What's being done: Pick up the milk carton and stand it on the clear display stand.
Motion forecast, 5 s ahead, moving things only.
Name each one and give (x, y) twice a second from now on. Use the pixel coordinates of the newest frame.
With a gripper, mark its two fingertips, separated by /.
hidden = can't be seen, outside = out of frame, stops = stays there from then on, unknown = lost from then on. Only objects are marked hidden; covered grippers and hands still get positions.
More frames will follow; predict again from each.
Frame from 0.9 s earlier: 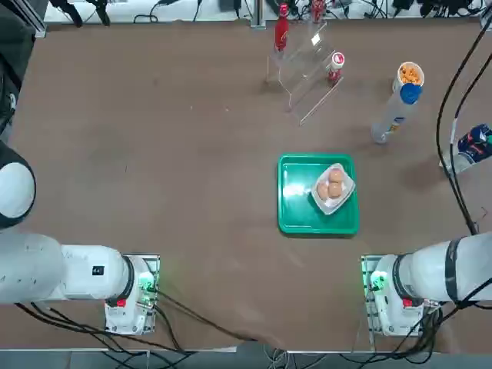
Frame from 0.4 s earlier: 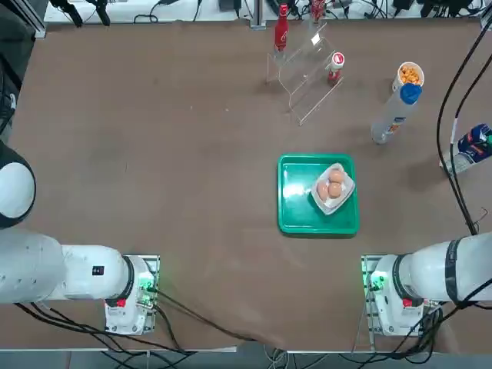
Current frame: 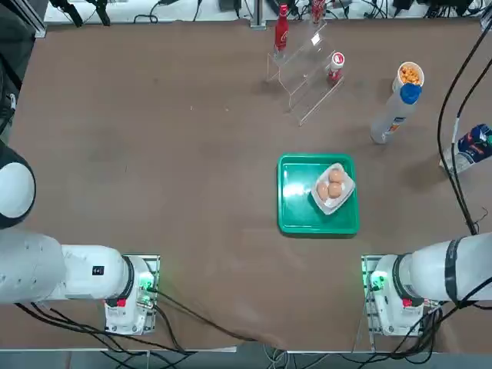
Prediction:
blue and white milk carton: (468, 149) (468, 149) (468, 149) (468, 149) (468, 149) (468, 149) (468, 149) (468, 149) (471, 137) (470, 91) (433, 48)
right gripper: (429, 15)/(457, 12) (454, 35)/(480, 25) outside outside (482, 151)/(479, 128) (478, 156)/(475, 133) (474, 158)/(471, 137) (474, 152)/(472, 140) (478, 137)/(476, 126) (481, 85)/(478, 75) (442, 39)/(443, 30)

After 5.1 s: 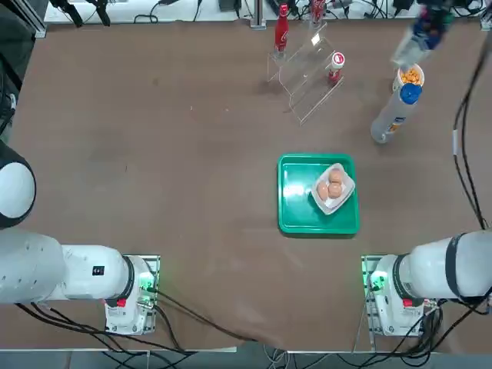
blue and white milk carton: (421, 39) (361, 35) (346, 40) (331, 46) (320, 48) (316, 47) stops
right gripper: (430, 30)/(431, 22) (366, 23)/(371, 16) (348, 29)/(354, 23) (331, 35)/(337, 29) (317, 38)/(324, 32) (312, 38)/(320, 32) (310, 36)/(320, 30) (309, 33)/(321, 27) outside outside outside

